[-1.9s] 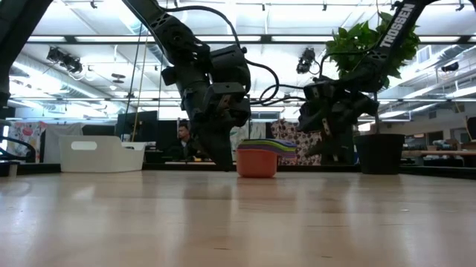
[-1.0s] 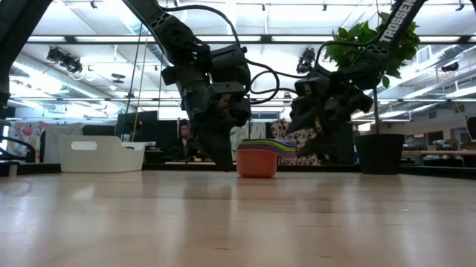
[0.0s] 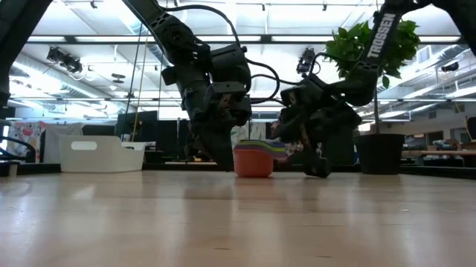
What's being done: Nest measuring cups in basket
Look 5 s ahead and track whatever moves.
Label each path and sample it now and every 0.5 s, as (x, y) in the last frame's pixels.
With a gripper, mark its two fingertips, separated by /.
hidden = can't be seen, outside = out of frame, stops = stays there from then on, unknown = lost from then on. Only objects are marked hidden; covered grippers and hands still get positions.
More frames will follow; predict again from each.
stack of colorful measuring cups: (257, 157) (256, 157) (253, 158) (250, 158) (250, 157) (250, 157) (250, 157) (249, 157) (249, 156) (250, 156) (244, 144)
small purple measuring cup: (262, 143) (261, 143) (257, 142) (253, 141) (253, 140) (255, 140) (256, 140) (255, 140) (253, 140) (252, 141) (246, 130)
robot's left gripper: (228, 168)/(228, 167) (229, 168)/(230, 167) (229, 168)/(230, 167) (240, 164)/(241, 163) (257, 155)/(257, 153) (261, 151)/(262, 150) (247, 164)/(248, 163) (261, 157)/(261, 157) (268, 150)/(269, 150) (272, 147)/(273, 147) (240, 160)/(240, 160)
robot's right gripper: (270, 143)/(279, 168) (260, 136)/(266, 160) (253, 131)/(258, 155) (250, 134)/(255, 157) (250, 135)/(255, 156) (250, 137)/(255, 156) (250, 137)/(255, 157) (250, 138)/(255, 157) (251, 141)/(254, 154) (251, 147)/(253, 154) (254, 143)/(256, 151)

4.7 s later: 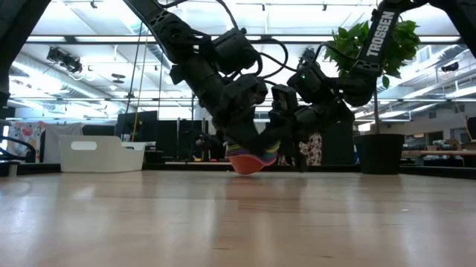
stack of colorful measuring cups: (251, 156) (240, 136) (229, 116) (210, 80) (203, 56) (163, 56) (147, 73) (147, 72) (146, 67) (147, 64) (147, 56)
small purple measuring cup: (253, 142) (242, 122) (231, 102) (212, 67) (206, 45) (164, 45) (149, 63) (149, 61) (149, 56) (150, 53) (152, 46)
robot's left gripper: (262, 153)/(262, 153) (227, 154)/(227, 154) (202, 99)/(202, 99) (173, 70)/(174, 69) (154, 53)/(154, 53) (137, 38)/(137, 38) (122, 44)/(122, 44) (122, 44)/(122, 44) (122, 50)/(127, 48) (118, 55)/(130, 49) (132, 45)/(145, 35)
robot's right gripper: (252, 145)/(255, 153) (256, 139)/(258, 147) (242, 113)/(243, 122) (215, 66)/(214, 74) (206, 44)/(206, 51) (166, 39)/(166, 47) (145, 58)/(144, 66) (150, 55)/(149, 62) (150, 52)/(149, 60) (151, 50)/(150, 57) (154, 44)/(152, 51)

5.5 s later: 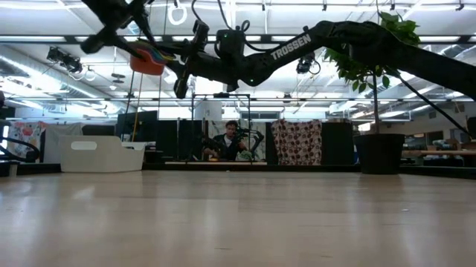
stack of colorful measuring cups: (150, 58) (152, 59) (152, 59) (152, 59) (152, 59) (152, 59) (152, 58) (154, 57) (156, 58) (158, 62) (161, 62)
small purple measuring cup: (155, 47) (157, 49) (157, 48) (157, 48) (157, 48) (157, 48) (157, 48) (159, 47) (161, 49) (163, 51) (166, 51)
robot's left gripper: (145, 61)/(157, 50) (150, 55)/(160, 43) (152, 49)/(161, 34) (152, 47)/(160, 33) (152, 48)/(161, 33) (150, 55)/(162, 39) (148, 58)/(162, 45) (154, 58)/(168, 46) (153, 55)/(167, 44) (159, 66)/(174, 56) (160, 66)/(175, 55)

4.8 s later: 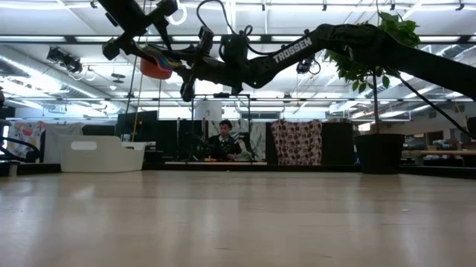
stack of colorful measuring cups: (158, 62) (164, 62) (169, 61) (171, 59) (172, 56) stops
small purple measuring cup: (163, 51) (169, 52) (175, 52) (178, 50) (180, 47) (180, 48) (181, 48) (186, 43) stops
robot's left gripper: (159, 66)/(174, 55) (165, 65)/(179, 54) (168, 64)/(181, 55) (173, 64)/(184, 55) (176, 61)/(183, 55) (175, 62)/(182, 56) (175, 64)/(182, 58) (179, 59)/(185, 53) (183, 55)/(185, 53) stops
robot's right gripper: (161, 46)/(159, 53) (165, 44)/(162, 51) (168, 40)/(165, 48) (170, 39)/(167, 46) (171, 37)/(167, 44) (170, 38)/(167, 44) (170, 38)/(167, 45) (173, 38)/(169, 47) (173, 38)/(169, 47) (174, 39)/(171, 44) (174, 39)/(171, 44)

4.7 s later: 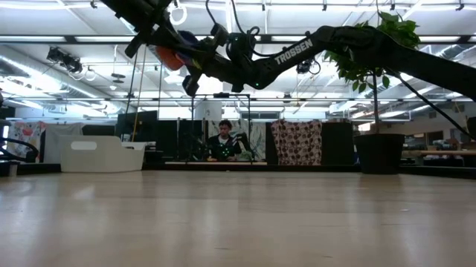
stack of colorful measuring cups: (174, 54) (176, 56) (178, 58) (173, 56) (170, 56) (171, 80) (175, 120) (178, 139) (180, 144) (179, 149) (178, 152)
small purple measuring cup: (187, 42) (189, 45) (190, 47) (185, 46) (180, 45) (178, 67) (177, 103) (178, 119) (182, 122) (182, 126) (181, 132)
robot's left gripper: (184, 54)/(186, 52) (183, 56)/(190, 48) (190, 60)/(197, 52) (179, 51)/(185, 43) (163, 48)/(169, 40) (137, 33)/(142, 24) (119, 13)/(122, 2) stops
robot's right gripper: (174, 39)/(171, 44) (174, 38)/(172, 43) (176, 40)/(174, 45) (170, 36)/(168, 41) (170, 36)/(167, 40) (172, 50)/(170, 55) (167, 93)/(167, 99) (178, 125)/(178, 130) (195, 132)/(194, 139) (194, 142)/(194, 149) (194, 134)/(194, 150)

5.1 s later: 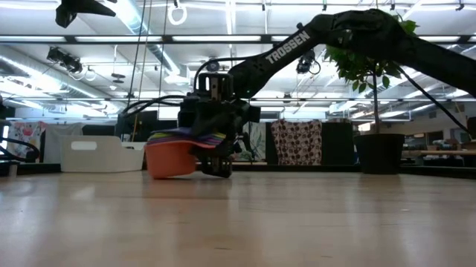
stack of colorful measuring cups: (178, 153) (183, 153) (189, 153) (203, 151) (204, 143) (202, 137) (202, 151) (200, 152) (202, 154) (212, 155) (217, 153)
small purple measuring cup: (181, 133) (182, 133) (183, 132) (181, 147) (176, 137) (172, 126) (168, 138) (166, 139) (170, 139) (183, 140) (185, 140)
robot's right gripper: (192, 133)/(193, 149) (205, 131)/(208, 146) (211, 111)/(212, 125) (218, 133)/(220, 146) (217, 131)/(218, 139) (221, 118)/(221, 128) (221, 127)/(221, 144) (220, 131)/(221, 151) (220, 144)/(224, 162) (229, 149)/(233, 167) (231, 136)/(236, 154)

